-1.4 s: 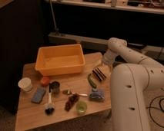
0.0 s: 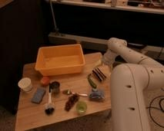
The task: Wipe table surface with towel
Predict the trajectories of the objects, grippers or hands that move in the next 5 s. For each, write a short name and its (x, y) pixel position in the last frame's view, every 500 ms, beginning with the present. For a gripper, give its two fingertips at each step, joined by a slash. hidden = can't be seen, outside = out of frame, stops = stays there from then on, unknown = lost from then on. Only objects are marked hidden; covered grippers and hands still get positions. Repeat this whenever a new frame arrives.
robot's right gripper: (94, 68)/(108, 71) (94, 68)/(108, 71) (95, 69)/(109, 71) (98, 76)/(113, 75) (98, 79)/(112, 78) (93, 86)/(107, 83) (89, 89)/(103, 86) (90, 92)/(100, 90) (94, 92)/(95, 91) (92, 92)/(97, 90) (93, 90)/(103, 87)

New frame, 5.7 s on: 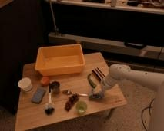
blue towel: (96, 95) (96, 95) (95, 96) (101, 97) (105, 97) (106, 96) (104, 92) (99, 91) (98, 96) (101, 101) (109, 96)
robot's right gripper: (93, 92)/(103, 89) (95, 94)/(101, 91) (96, 92)/(96, 92) (101, 92)/(102, 92) (109, 95)/(110, 95) (110, 94)/(111, 94) (106, 88)/(107, 88) (101, 88)/(101, 88) (97, 94)/(98, 93) (105, 99)/(106, 98) (113, 94)/(114, 94)

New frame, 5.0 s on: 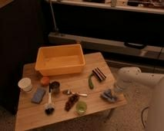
blue towel: (109, 96) (105, 92) (104, 91) (100, 94) (99, 99) (103, 100) (105, 95) (99, 91) (99, 96) (101, 102) (107, 97)
robot's right gripper: (113, 94)/(114, 94) (108, 89)/(109, 89) (105, 88)/(105, 88) (102, 91)/(103, 91) (99, 97)/(100, 96) (108, 97)/(109, 97) (110, 91)/(111, 91) (101, 87)/(102, 87) (96, 93)/(97, 93) (104, 100)/(105, 100) (110, 94)/(111, 94)

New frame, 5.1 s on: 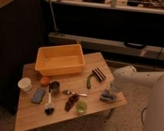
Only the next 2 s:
blue towel: (108, 96) (103, 89) (95, 92) (99, 96) (104, 99)
robot's right gripper: (111, 93)/(112, 93) (105, 86)/(106, 86) (97, 89)/(98, 89) (96, 97)/(97, 97) (106, 100)/(107, 100)

